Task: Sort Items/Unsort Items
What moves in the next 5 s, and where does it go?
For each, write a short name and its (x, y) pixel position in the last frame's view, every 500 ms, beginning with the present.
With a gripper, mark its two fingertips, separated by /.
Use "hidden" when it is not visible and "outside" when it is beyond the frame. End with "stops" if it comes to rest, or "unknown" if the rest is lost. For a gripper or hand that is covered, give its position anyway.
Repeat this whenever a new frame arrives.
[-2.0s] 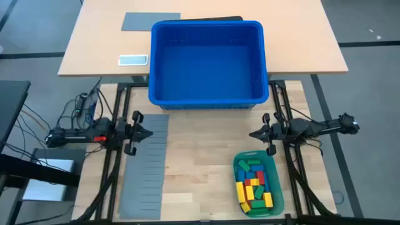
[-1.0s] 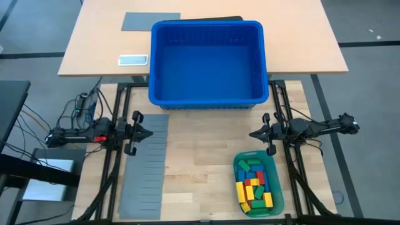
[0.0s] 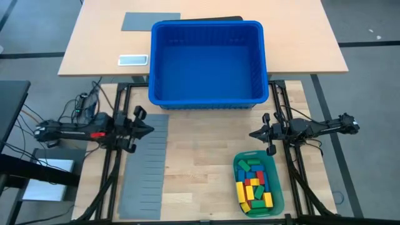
teal plastic basket: (258, 184) (258, 184) (258, 184) (258, 184) (258, 184) (257, 182) (251, 180) (222, 177) (214, 176) (213, 176) (207, 181)
yellow rectangular block: (267, 199) (267, 199) (267, 199) (267, 199) (267, 199) (266, 198) (259, 198) (213, 197) (199, 193) (198, 193) (192, 196)
yellow rectangular block: (249, 193) (249, 193) (249, 193) (249, 193) (249, 193) (248, 191) (242, 187) (212, 179) (204, 175) (203, 175) (198, 178)
yellow rectangular block: (240, 192) (240, 192) (240, 192) (240, 192) (240, 192) (239, 190) (233, 184) (209, 170) (203, 166) (202, 166) (198, 169)
small yellow block: (245, 207) (245, 207) (245, 207) (245, 207) (245, 207) (243, 205) (234, 200) (199, 178) (190, 171) (190, 171) hidden
yellow cube block: (254, 182) (254, 182) (254, 182) (254, 182) (254, 182) (254, 180) (250, 178) (222, 180) (214, 179) (214, 179) (208, 182)
green rectangular block: (244, 166) (244, 166) (244, 166) (244, 166) (244, 166) (243, 164) (243, 161) (232, 167) (228, 168) (228, 168) (223, 172)
green rectangular block: (259, 192) (259, 192) (259, 192) (259, 192) (259, 192) (258, 191) (251, 189) (216, 186) (206, 184) (205, 184) (199, 187)
red rectangular block: (260, 178) (260, 178) (260, 178) (260, 178) (260, 178) (259, 176) (256, 176) (228, 184) (220, 185) (219, 185) (213, 189)
robot's left gripper: (156, 129)/(155, 130) (186, 132)/(186, 133) (217, 147)/(217, 149) (235, 153)/(235, 161) (236, 149)/(238, 158) (236, 152)/(238, 160) (234, 152)/(234, 156) (231, 151)/(231, 151) (229, 151)/(230, 154) (218, 148)/(218, 152) (183, 162)/(183, 165)
robot's right gripper: (249, 135)/(249, 134) (249, 135)/(249, 134) (249, 135)/(249, 134) (249, 135)/(249, 134) (249, 135)/(249, 134) (249, 135)/(249, 134) (249, 135)/(249, 134) (249, 135)/(249, 134) (249, 135)/(249, 134) (254, 127)/(254, 126) (251, 129)/(251, 128)

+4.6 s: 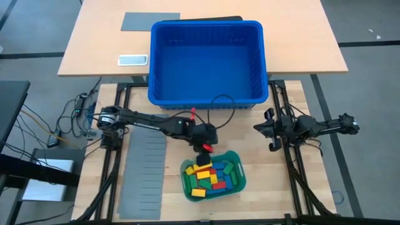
teal plastic basket: (213, 176) (205, 182) (198, 189) (193, 192) (192, 190) (192, 189) (188, 181) (209, 146) (208, 154) stops
yellow rectangular block: (198, 193) (190, 197) (182, 201) (177, 203) (177, 202) (177, 201) (170, 189) (194, 158) (191, 163) stops
yellow rectangular block: (203, 175) (196, 178) (189, 182) (185, 184) (185, 184) (186, 184) (182, 174) (202, 143) (201, 152) stops
yellow rectangular block: (202, 166) (196, 169) (190, 173) (187, 176) (188, 176) (189, 177) (188, 167) (204, 135) (204, 144) stops
yellow cube block: (214, 179) (207, 183) (199, 188) (195, 191) (195, 190) (196, 190) (191, 182) (211, 148) (210, 157) stops
green rectangular block: (228, 168) (222, 173) (216, 179) (212, 182) (212, 182) (211, 181) (209, 178) (227, 141) (226, 153) stops
green rectangular block: (205, 184) (198, 188) (190, 192) (186, 194) (185, 194) (185, 193) (180, 182) (201, 151) (199, 159) stops
red rectangular block: (219, 185) (211, 190) (203, 195) (199, 198) (198, 198) (198, 198) (192, 190) (214, 154) (211, 164) stops
robot's left gripper: (211, 150)/(211, 153) (179, 165)/(179, 167) (169, 172)/(169, 174) (169, 163)/(170, 165) (166, 163)/(169, 169) (166, 165)/(169, 172) (173, 154)/(173, 154) (189, 128)/(189, 128) (190, 130)/(191, 132) (191, 126)/(192, 130) (201, 131)/(202, 135)
robot's right gripper: (254, 127)/(253, 127) (251, 129)/(251, 129) (252, 128)/(252, 128) (252, 129)/(252, 126) (252, 129)/(252, 126) (252, 129)/(252, 126) (252, 129)/(252, 126) (252, 128)/(252, 124) (250, 130)/(250, 126) (242, 141)/(241, 136) (238, 161)/(236, 154)

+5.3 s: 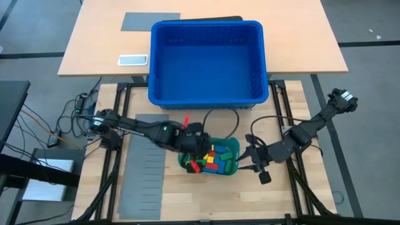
teal plastic basket: (209, 154) (209, 154) (209, 153) (211, 150) (207, 148) (197, 147) (199, 144) (201, 145) (201, 142) (201, 139) (200, 138)
yellow rectangular block: (192, 166) (192, 166) (192, 164) (194, 153) (196, 147) hidden hidden (219, 149) (223, 145) (227, 141) (230, 139)
yellow rectangular block: (201, 155) (201, 155) (202, 154) (207, 148) (209, 145) hidden hidden hidden hidden (239, 139) (241, 139)
yellow rectangular block: (204, 147) (204, 147) (206, 146) (212, 143) (212, 143) (202, 146) hidden hidden hidden hidden (222, 134)
small yellow block: hidden hidden (193, 143) (200, 137) (202, 135) (195, 136) (204, 134) hidden hidden hidden hidden
yellow cube block: (210, 159) (210, 159) (210, 159) (212, 156) (212, 154) hidden hidden hidden hidden hidden (235, 161)
green rectangular block: (226, 156) (226, 156) (226, 156) (225, 158) (225, 159) hidden hidden hidden hidden (238, 130) (244, 129)
green rectangular block: (200, 161) (200, 161) (200, 160) (202, 151) (202, 146) hidden hidden hidden hidden hidden hidden
robot's left gripper: (207, 148)/(207, 153) (202, 177)/(201, 183) (197, 188)/(196, 194) (197, 188)/(196, 194) (197, 188)/(196, 194) (197, 188)/(196, 194) (197, 188)/(196, 194) (196, 189)/(196, 195) (196, 190)/(195, 196) stops
robot's right gripper: (238, 170)/(236, 163) (237, 181)/(234, 174) (235, 174)/(233, 168) (228, 174)/(228, 173) (213, 173)/(213, 173) (206, 168)/(206, 168) (213, 159)/(213, 159) (214, 155)/(214, 155) (216, 152)/(216, 152) stops

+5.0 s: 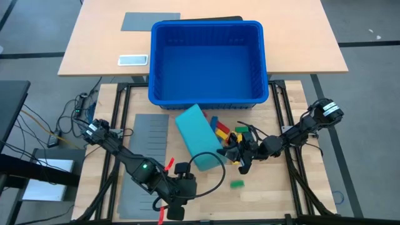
teal plastic basket: (201, 137) (198, 147) (206, 150) (223, 148) (248, 154) (267, 161) (276, 157) (275, 155) (274, 154) (274, 154) (270, 155)
robot's left gripper: (195, 192)/(194, 198) (195, 192)/(194, 198) (195, 192)/(194, 198) (195, 191)/(194, 197) (197, 189)/(196, 195) (198, 189)/(197, 195) (200, 185)/(199, 191) (211, 180)/(211, 186) (211, 183)/(210, 189) (211, 182)/(210, 188) (228, 179)/(227, 186)
robot's right gripper: (217, 151)/(217, 151) (217, 157)/(217, 157) (225, 172)/(225, 172) (241, 168)/(241, 168) (266, 178)/(266, 177) (279, 184)/(279, 184) (284, 178)/(284, 177) (282, 177)/(282, 176) (282, 177)/(282, 176) (281, 178)/(281, 177) (274, 172)/(274, 172)

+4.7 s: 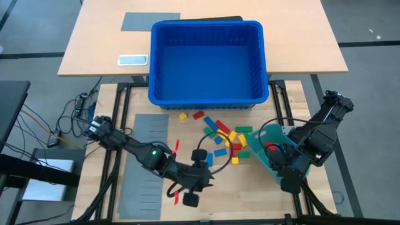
teal plastic basket: (276, 155) (265, 154) (255, 153) (243, 153) (238, 153) (237, 153) (236, 154) (247, 155) (260, 157) (273, 159) (277, 174)
robot's left gripper: (215, 178)/(214, 184) (238, 188)/(237, 195) (252, 209)/(250, 214) (251, 216)/(251, 218) outside outside outside outside (223, 210)/(223, 210) (221, 206)/(221, 206) (220, 207)/(220, 207)
robot's right gripper: (279, 176)/(279, 175) (266, 175)/(266, 175) (257, 183)/(257, 183) (250, 182)/(250, 182) (244, 182)/(244, 181) (245, 182)/(245, 182) (245, 183)/(245, 183) (242, 179)/(242, 179) (247, 166)/(247, 165) (267, 182)/(268, 182) (262, 202)/(263, 202)

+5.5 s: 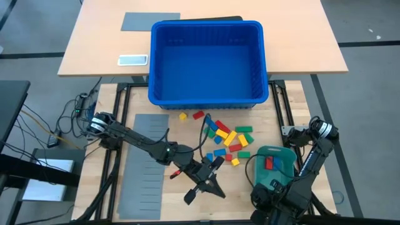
teal plastic basket: (275, 176) (276, 178) (274, 179) (273, 180) (270, 180) (262, 167) (244, 152) (222, 138) (200, 123) (201, 115) (199, 116)
robot's left gripper: (225, 196)/(225, 196) (224, 176)/(224, 177) (218, 154)/(217, 155) (201, 147)/(201, 147) (197, 147)/(197, 148) (192, 144)/(192, 145) (181, 137)/(181, 138) (169, 124)/(169, 125) stops
robot's right gripper: (258, 206)/(260, 202) (266, 188)/(272, 184) (259, 177)/(268, 174) (246, 174)/(255, 172) (245, 175)/(248, 174) (243, 170)/(243, 170) (229, 159)/(229, 159) (195, 136)/(195, 136) (185, 129)/(185, 129) (201, 123)/(201, 123) (200, 126)/(200, 126)

